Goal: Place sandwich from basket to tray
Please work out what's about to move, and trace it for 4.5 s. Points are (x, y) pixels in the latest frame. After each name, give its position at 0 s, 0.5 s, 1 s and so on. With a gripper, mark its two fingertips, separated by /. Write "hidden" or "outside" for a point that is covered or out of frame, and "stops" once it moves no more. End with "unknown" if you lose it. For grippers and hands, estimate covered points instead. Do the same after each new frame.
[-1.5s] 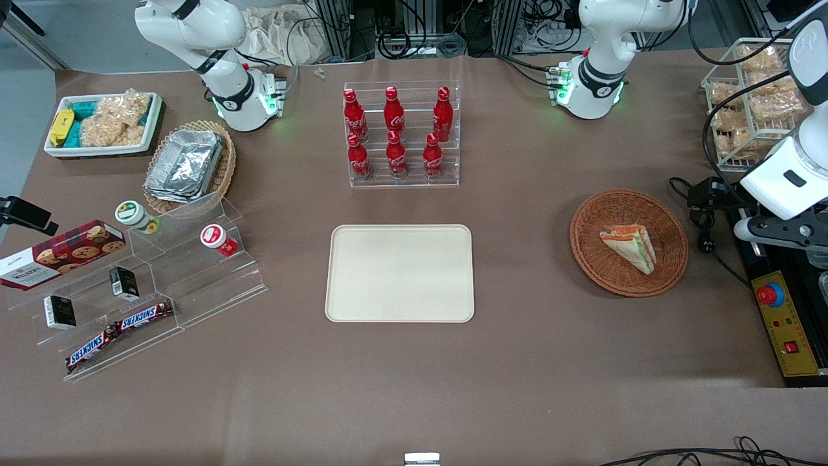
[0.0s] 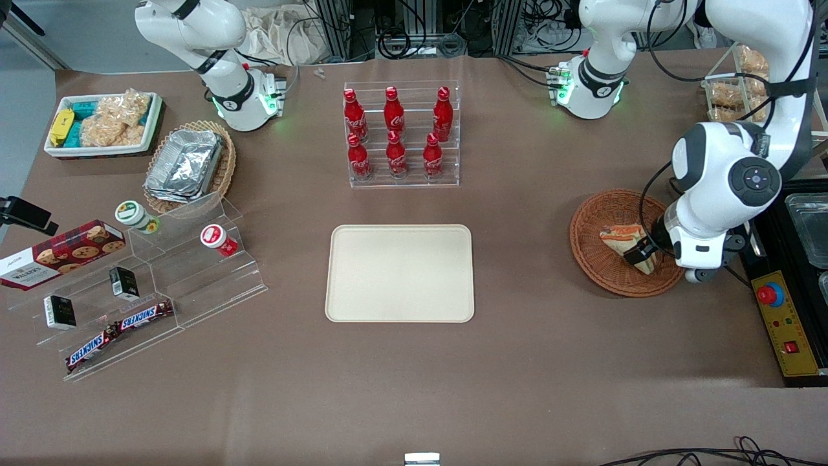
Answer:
robot gripper: (627, 258)/(638, 246) (630, 259)/(641, 246) (629, 259)/(641, 246) (632, 256)/(642, 246) (652, 255)/(661, 245) (622, 235)/(638, 225) (478, 259)/(487, 249) (437, 265)/(442, 254) (435, 272)/(440, 260) (435, 273)/(444, 260)

